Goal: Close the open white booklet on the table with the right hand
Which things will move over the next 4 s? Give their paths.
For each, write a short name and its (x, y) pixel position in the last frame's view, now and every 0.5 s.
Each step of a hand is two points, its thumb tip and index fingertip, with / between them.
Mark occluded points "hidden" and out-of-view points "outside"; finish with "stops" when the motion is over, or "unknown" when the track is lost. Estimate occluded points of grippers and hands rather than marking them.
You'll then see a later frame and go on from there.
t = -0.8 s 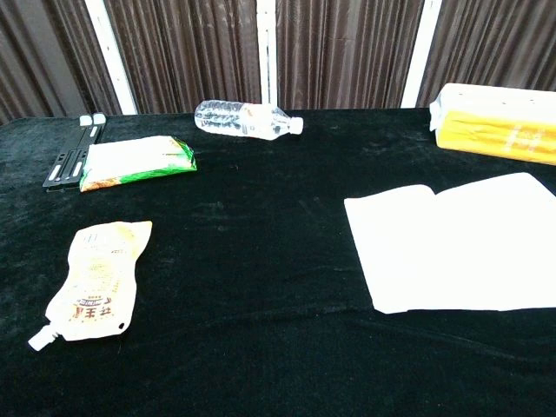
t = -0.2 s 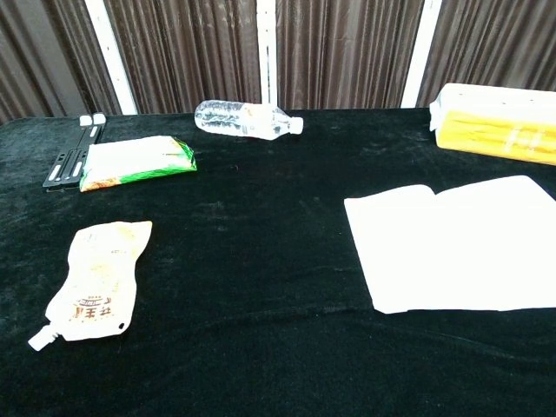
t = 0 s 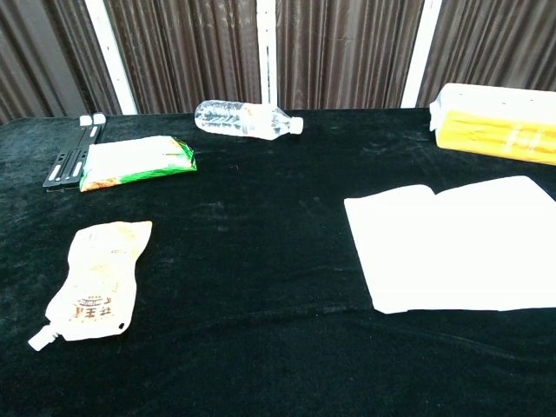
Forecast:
white booklet: (461, 246) (461, 246) (461, 246) (461, 246) (461, 246) (463, 238) (489, 220) (511, 212) (514, 234)
white robot hand with orange fingertips: outside (525, 258)/(486, 152) (459, 298)/(430, 198) (453, 310)/(432, 216) (448, 314)/(430, 222) (443, 293)/(429, 208) (466, 261)/(468, 178) outside outside

